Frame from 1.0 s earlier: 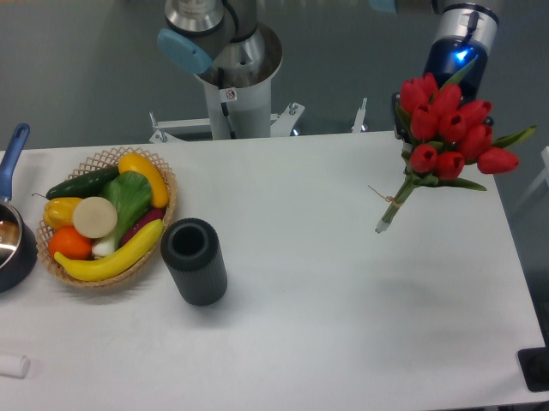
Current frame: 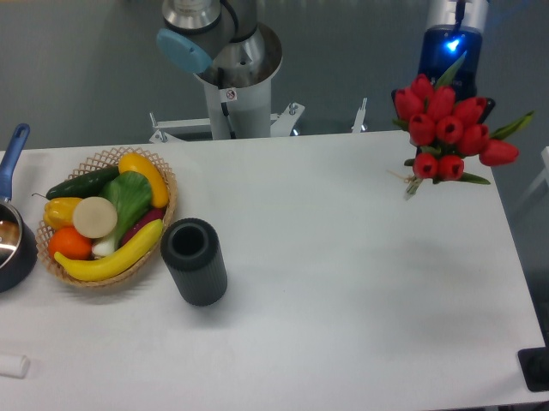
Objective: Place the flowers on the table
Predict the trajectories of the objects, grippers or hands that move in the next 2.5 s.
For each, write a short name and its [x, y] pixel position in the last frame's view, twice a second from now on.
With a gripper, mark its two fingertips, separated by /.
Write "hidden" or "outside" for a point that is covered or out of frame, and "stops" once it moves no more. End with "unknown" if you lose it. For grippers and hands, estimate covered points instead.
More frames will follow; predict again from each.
red tulip bouquet: [449, 134] [413, 192] [390, 242] [384, 283] [377, 300] [377, 301]
gripper: [447, 162]/[421, 160] [423, 194]/[401, 191] [400, 240]/[382, 233] [401, 273]/[384, 266] [399, 286]/[377, 276] [411, 284]/[367, 264]

